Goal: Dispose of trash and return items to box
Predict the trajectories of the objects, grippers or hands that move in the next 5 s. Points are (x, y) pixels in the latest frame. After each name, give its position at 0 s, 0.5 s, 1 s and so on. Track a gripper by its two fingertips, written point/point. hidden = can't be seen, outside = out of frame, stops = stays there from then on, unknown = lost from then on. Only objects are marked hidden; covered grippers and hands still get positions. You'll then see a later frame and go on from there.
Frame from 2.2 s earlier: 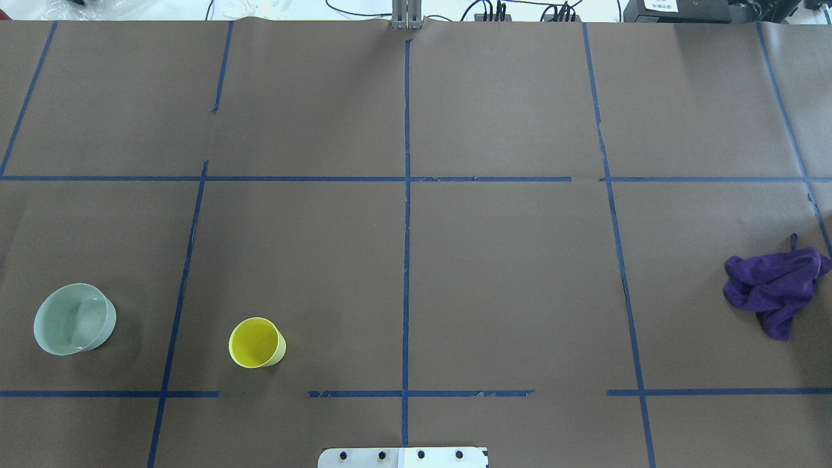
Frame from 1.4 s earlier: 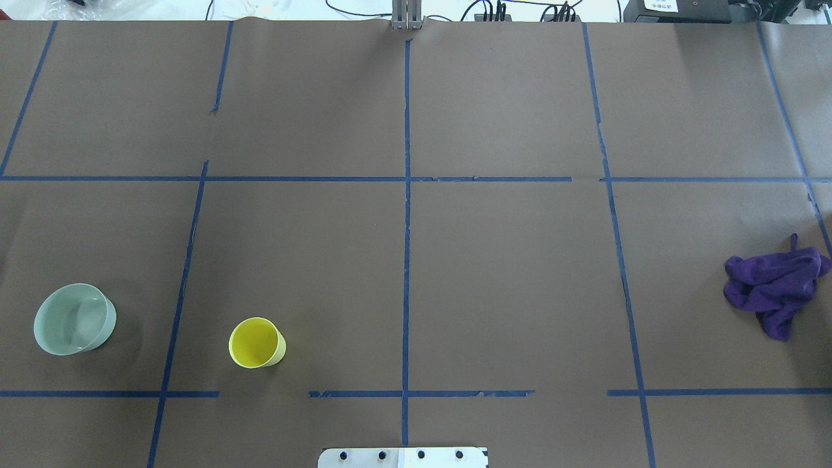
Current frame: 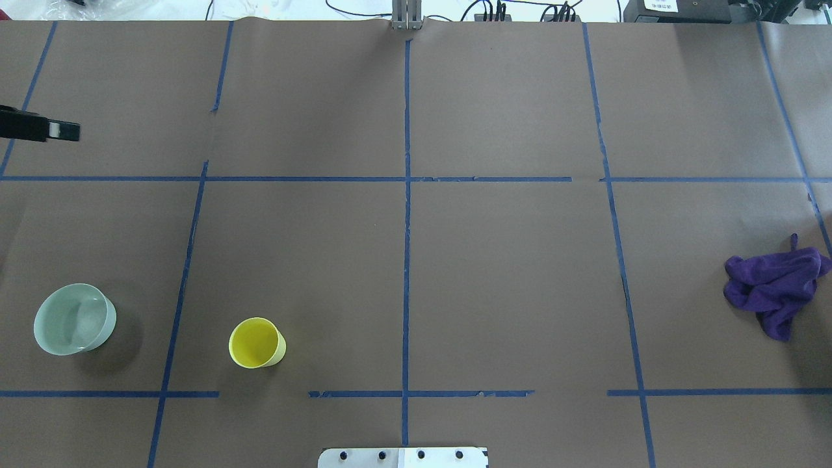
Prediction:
yellow cup: (257, 343) (257, 343) (257, 343) (257, 343) (257, 343) (258, 343) (263, 337) (164, 271) (32, 186) hidden hidden
robot's left gripper: (38, 120)/(74, 131) (156, 212)/(201, 215) (221, 298)/(273, 295) (233, 322)/(284, 318) (226, 329)/(275, 326) (222, 342)/(262, 340) (245, 339)/(246, 339) (215, 279)/(216, 279) (27, 173)/(28, 174) outside outside

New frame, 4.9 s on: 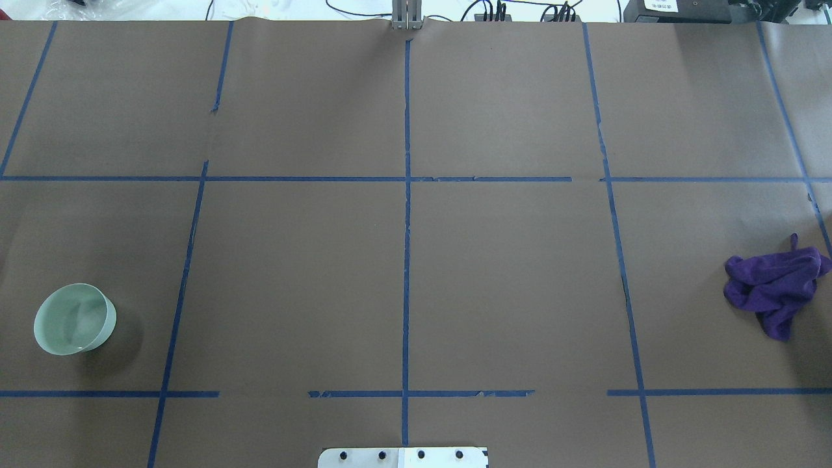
robot's right gripper: outside outside outside outside outside outside outside (825, 232)/outside (800, 253)/outside (796, 273)/(815, 265) (811, 263)/(814, 261)

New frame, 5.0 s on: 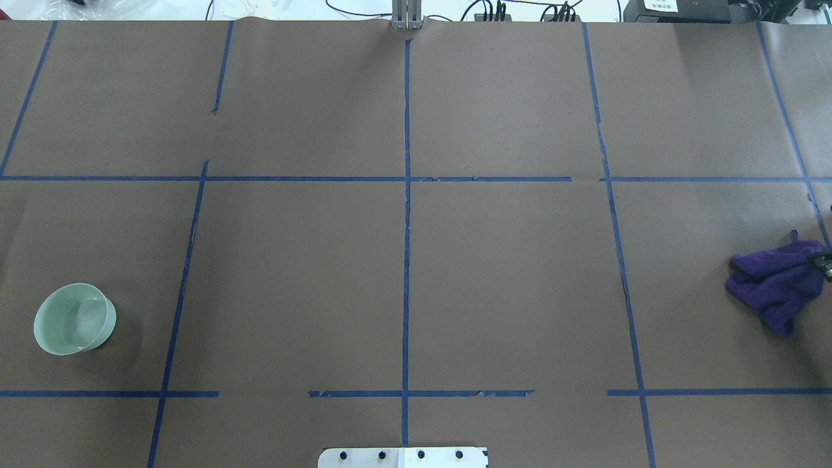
pale green bowl: (74, 319) (74, 319) (74, 319) (74, 319) (74, 319) (74, 319) (74, 319) (74, 319) (74, 319) (80, 314) (62, 302)
purple cloth: (780, 282) (824, 224) hidden hidden hidden hidden hidden hidden hidden hidden hidden
robot's left gripper: outside outside outside outside outside outside/(42, 191) (39, 144)/(78, 158) (4, 192)/(48, 211) (26, 266)/(65, 279) (57, 295)/(80, 302) (63, 299)/(64, 299)
robot's right gripper: (814, 260)/(816, 259) outside outside outside outside outside outside outside outside outside outside

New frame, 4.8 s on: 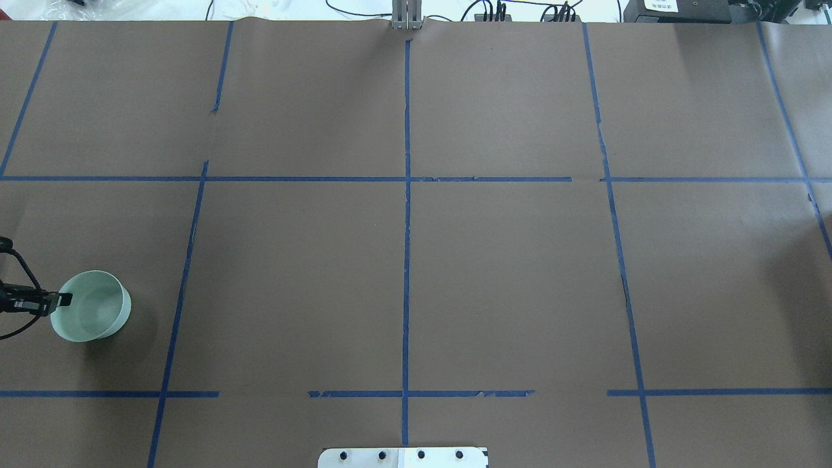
pale green bowl: (91, 306) (32, 299) hidden hidden hidden hidden hidden hidden hidden hidden hidden
robot's left gripper: (68, 297)/(73, 299) (27, 294)/(28, 295) outside outside outside outside outside outside outside outside outside

